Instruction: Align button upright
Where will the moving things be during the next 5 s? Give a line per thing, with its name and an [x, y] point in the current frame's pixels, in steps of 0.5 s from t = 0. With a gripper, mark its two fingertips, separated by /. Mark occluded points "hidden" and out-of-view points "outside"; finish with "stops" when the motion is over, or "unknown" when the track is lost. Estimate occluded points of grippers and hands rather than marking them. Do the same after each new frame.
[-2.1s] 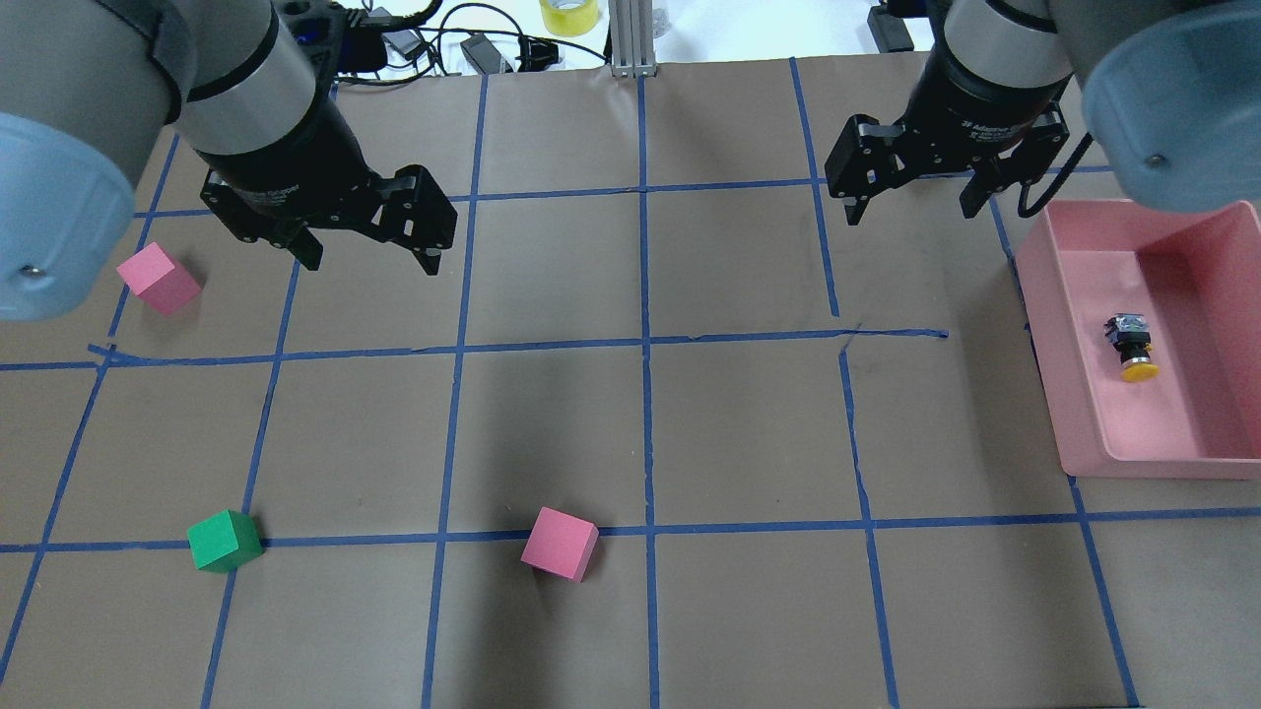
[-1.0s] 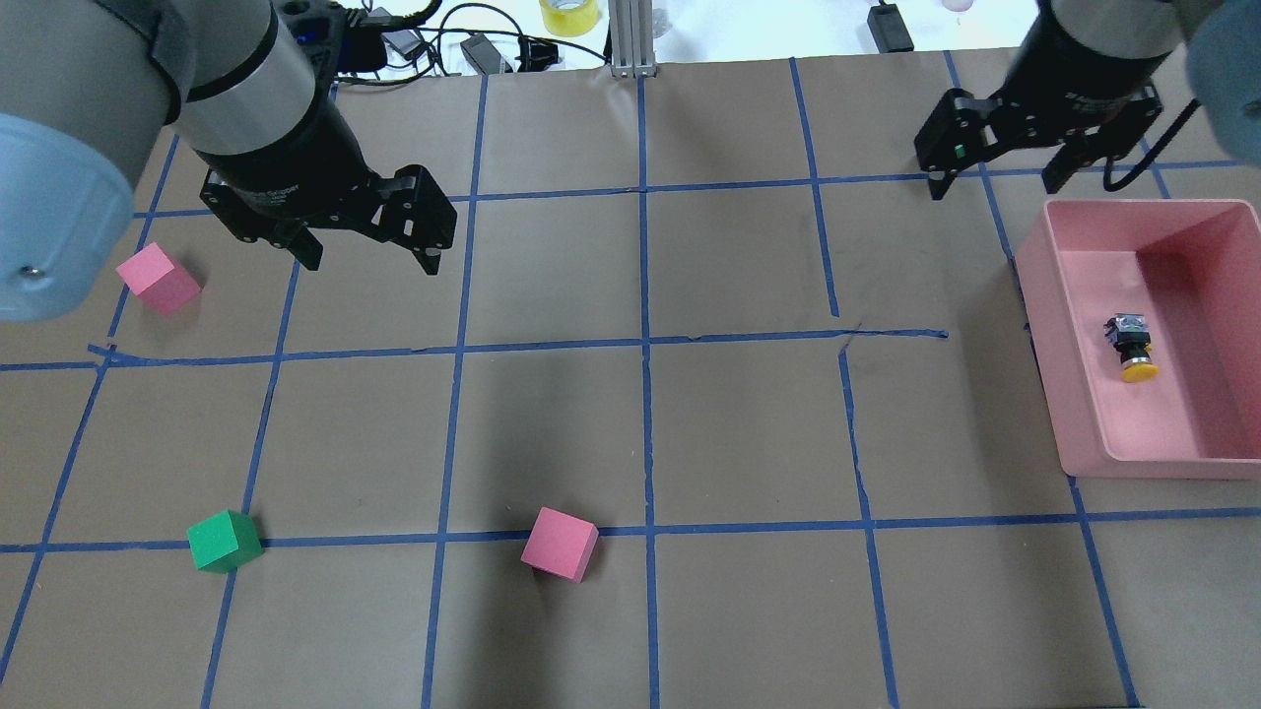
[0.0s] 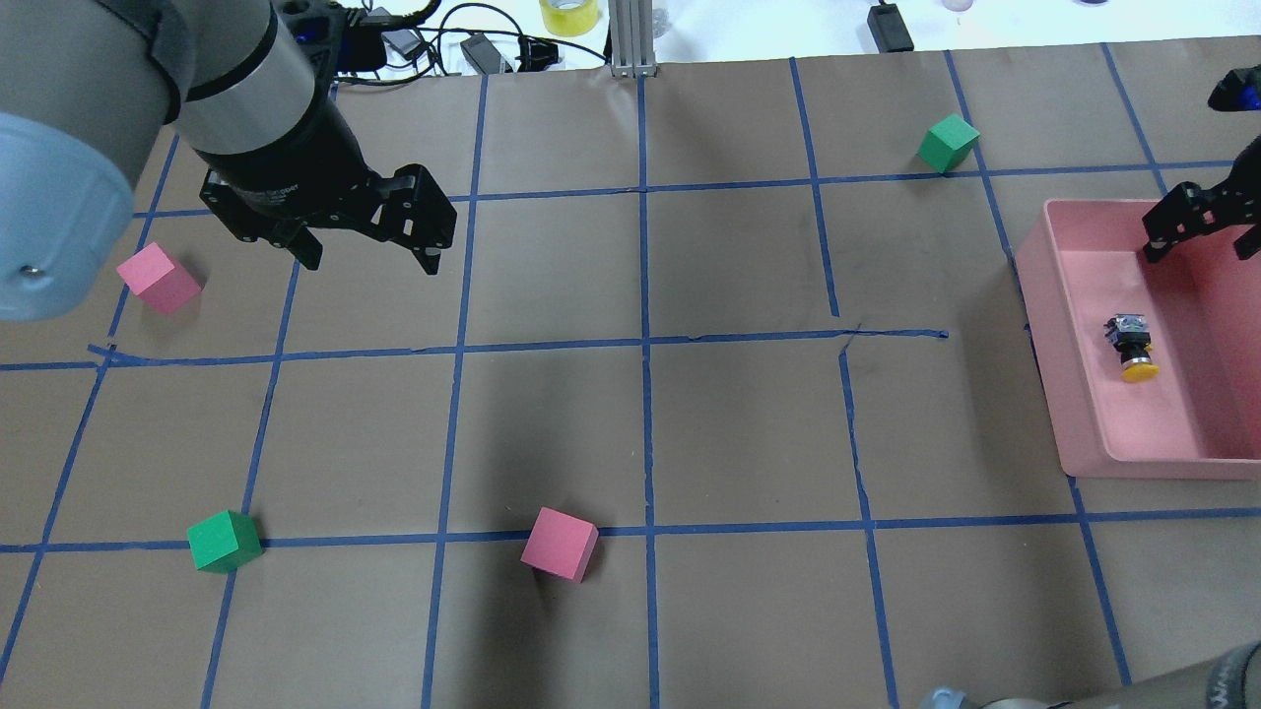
yellow-capped black push button: [1131, 347] [1131, 347] [1131, 347] [1131, 347] [1131, 347] [1131, 347] [1131, 347] [1129, 348] [1127, 349] [1135, 342] [1153, 324]
robot's left gripper: [321, 261]/[430, 263] [322, 259]/[431, 262] [312, 238]/[422, 240] [293, 248]/[403, 246] [290, 253]/[402, 246] [292, 255]/[403, 248] [297, 257]/[407, 250] [310, 253]/[416, 246] [311, 252]/[416, 246] [311, 250]/[416, 245] [306, 243]/[412, 239]
robot's right gripper: [1152, 255]/[1236, 252] [1107, 303]/[1182, 302] [1107, 316]/[1181, 316] [1104, 320]/[1178, 320] [1094, 323]/[1166, 323] [1087, 330]/[1158, 330] [1083, 335]/[1153, 335] [1082, 339]/[1149, 339] [1093, 344]/[1129, 344] [1096, 343]/[1133, 343] [1119, 317]/[1156, 317]

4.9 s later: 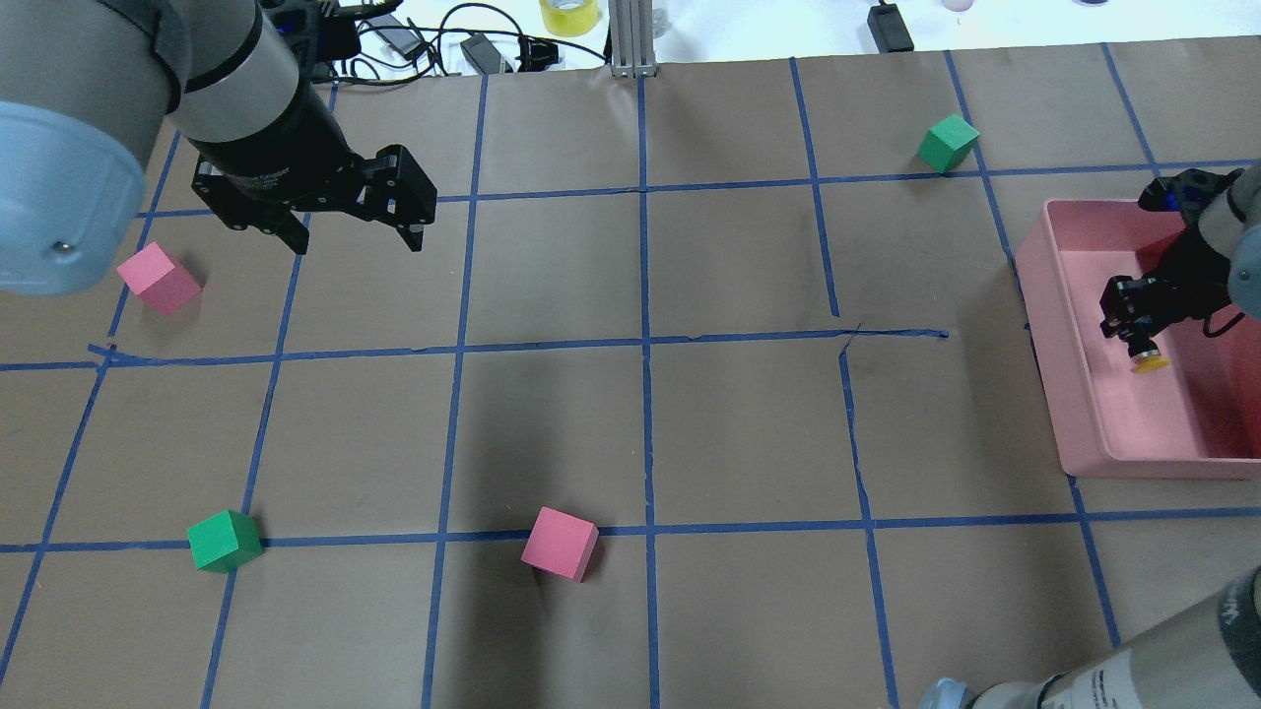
yellow-capped black push button: [1141, 337] [1167, 290] [1097, 243] [938, 240] [797, 283] [656, 327] [641, 346] [636, 353] stops
robot's left gripper: [308, 245]/[413, 241] [306, 245]/[412, 240] [308, 249]/[413, 244] [309, 252]/[414, 247] [309, 255]/[414, 250] [310, 256]/[415, 251] [313, 258]/[418, 254] [319, 256]/[423, 252] [319, 259]/[423, 254] [322, 264]/[425, 260] [325, 273]/[427, 268]
robot's right gripper: [1107, 331]/[1144, 331] [1142, 269]/[1182, 268] [1072, 226]/[1113, 222] [892, 221]/[934, 221] [718, 261]/[756, 262] [637, 314]/[673, 313] [620, 334]/[655, 334] [617, 342]/[651, 342] [618, 346]/[653, 346] [614, 345]/[660, 345] [628, 313]/[688, 313]

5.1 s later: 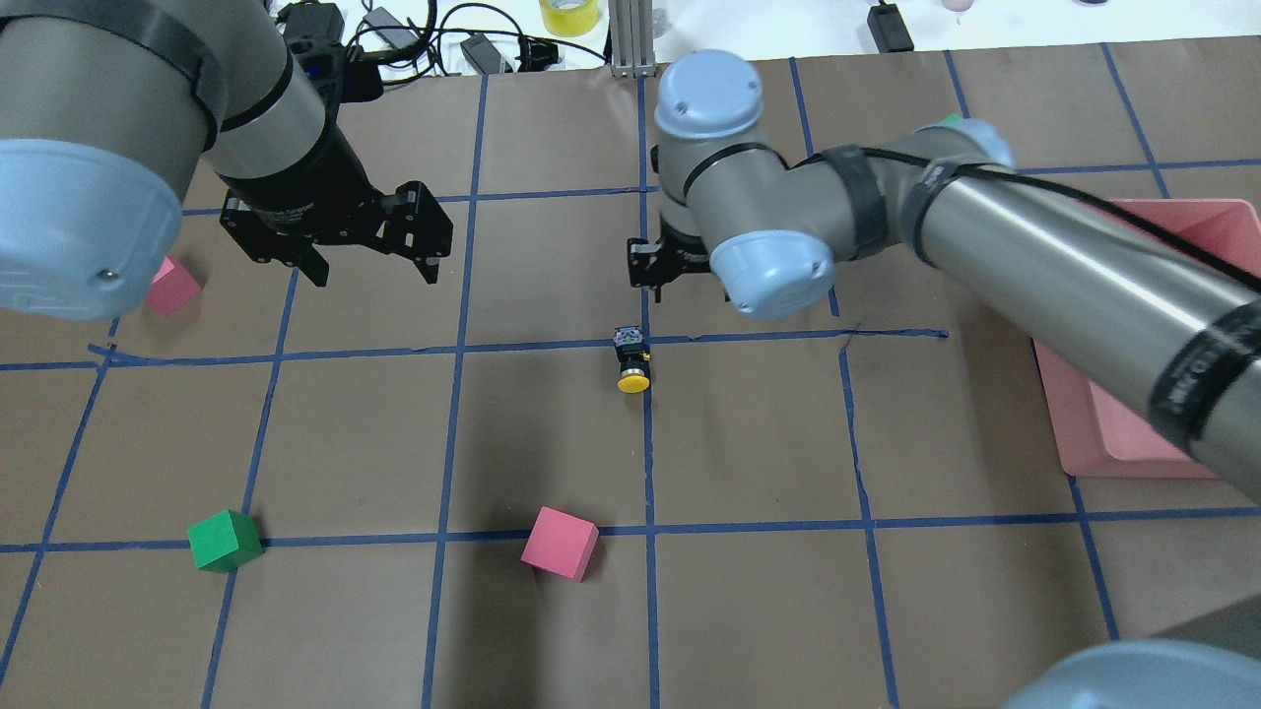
robot's left gripper: [327, 277]/[429, 273] [332, 287]/[433, 284] [339, 297]/[439, 295] [346, 304]/[445, 303] [347, 310]/[447, 309] [370, 338]/[469, 339] [436, 371]/[531, 362] [499, 396]/[583, 380] [537, 394]/[613, 376] [569, 386]/[641, 371] [588, 389]/[657, 374]
robot's right gripper: [658, 297]/[721, 296] [789, 239]/[868, 238] [836, 169]/[943, 167] [844, 160]/[957, 157] [844, 167]/[956, 164] [845, 167]/[957, 164] [847, 166]/[959, 163] [848, 167]/[960, 163] [849, 168]/[962, 164] [849, 169]/[961, 165] [848, 178]/[959, 174]

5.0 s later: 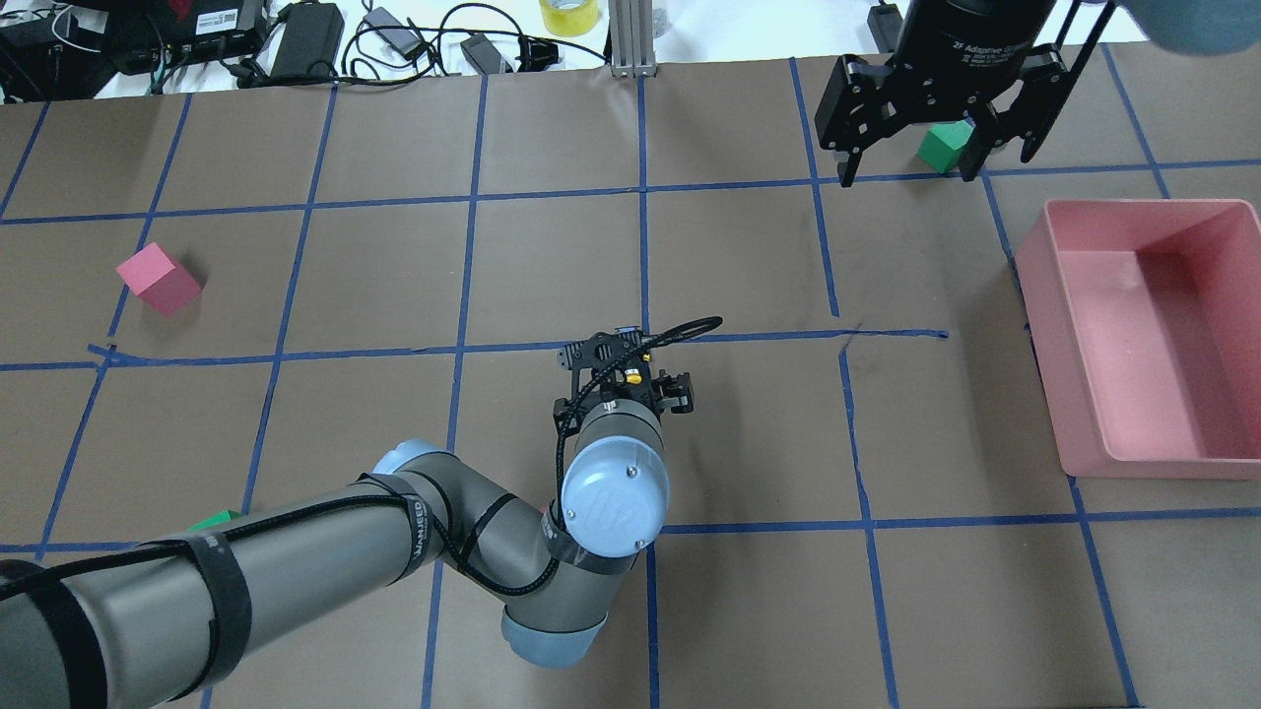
yellow-capped black push button: [633, 360] [633, 360] [633, 360] [633, 360] [635, 340] [632, 319] [625, 305] [639, 292] [648, 310] [645, 322] [641, 334]
robot's left gripper: [588, 389]/[657, 374] [592, 392]/[661, 377] [596, 388]/[662, 377] [603, 382]/[657, 376] [614, 369]/[645, 365] [620, 319]/[651, 317] [602, 313]/[632, 305] [634, 307]/[656, 281] [647, 324]/[661, 293] [649, 342]/[661, 314] [637, 346]/[649, 319]

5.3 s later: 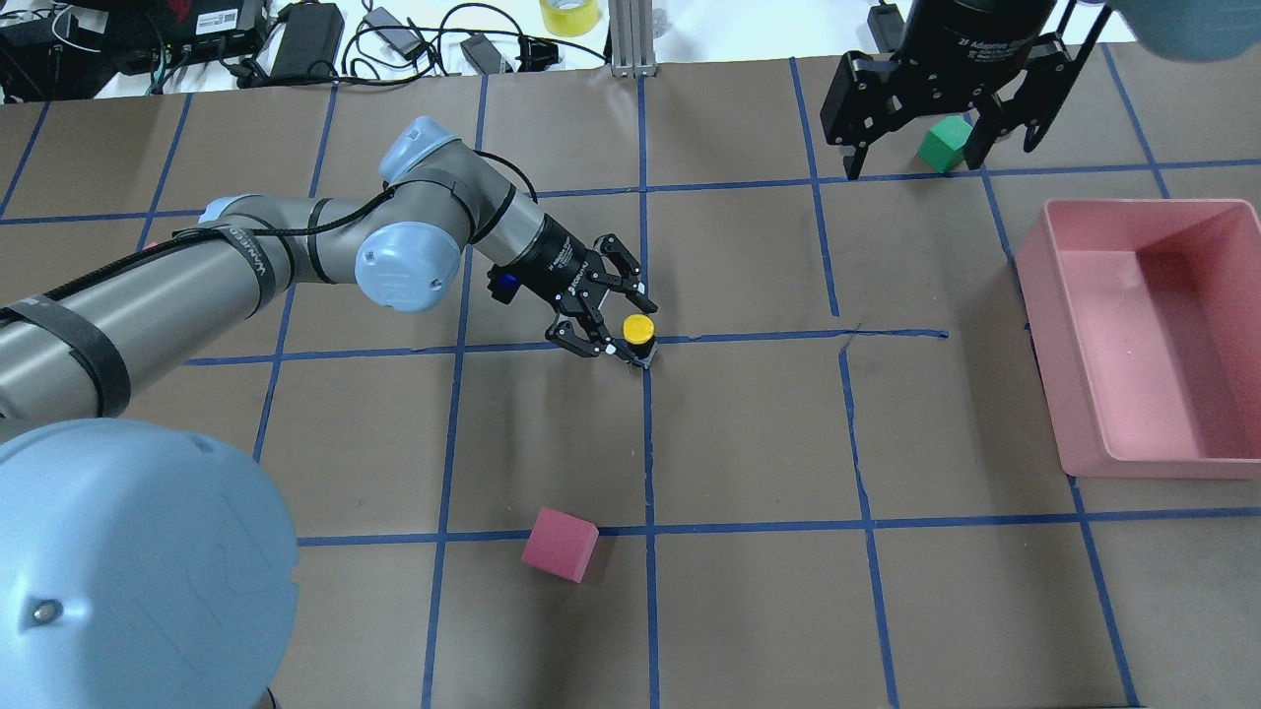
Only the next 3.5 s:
robot's left gripper: [632, 350]/[649, 315] [610, 335]/[641, 270] [522, 330]/[584, 270] [406, 321]/[499, 298] [350, 315]/[454, 309] [337, 297]/[445, 297] [295, 229]/[405, 239] [294, 225]/[405, 228]

